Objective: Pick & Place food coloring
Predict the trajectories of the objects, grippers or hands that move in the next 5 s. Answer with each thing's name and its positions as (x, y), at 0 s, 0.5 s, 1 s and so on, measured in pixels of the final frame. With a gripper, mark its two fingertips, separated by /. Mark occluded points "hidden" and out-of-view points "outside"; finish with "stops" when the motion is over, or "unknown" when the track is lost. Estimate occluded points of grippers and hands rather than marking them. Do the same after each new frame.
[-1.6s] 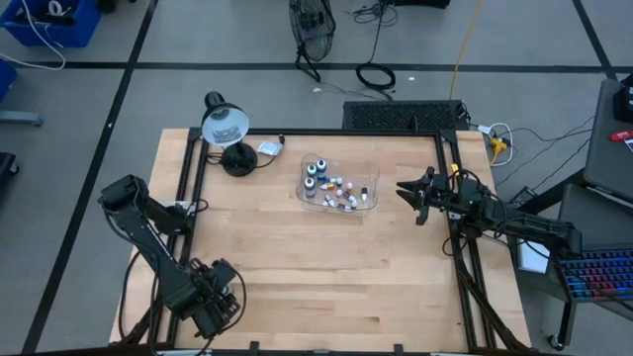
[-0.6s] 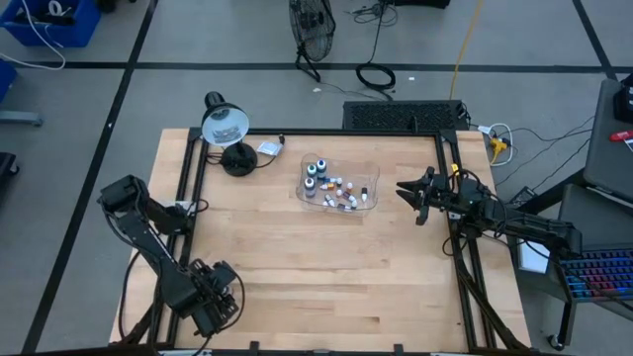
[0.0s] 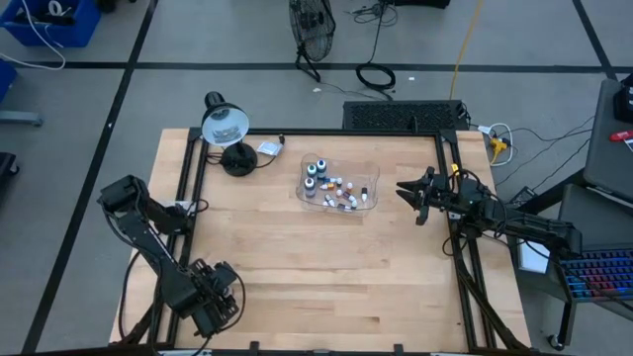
white-capped food coloring bottle: hidden hidden hidden (322, 174) hidden hidden hidden hidden (319, 197) stops
robot's left gripper: (217, 280)/(230, 297) (222, 284)/(228, 292) (276, 263)/(279, 274) (315, 167)/(318, 177) (319, 190)/(321, 199) (320, 190)/(321, 198) (321, 189)/(323, 197) (319, 186)/(324, 202) (331, 171)/(332, 194) (293, 194)/(290, 218) (260, 189)/(259, 211)

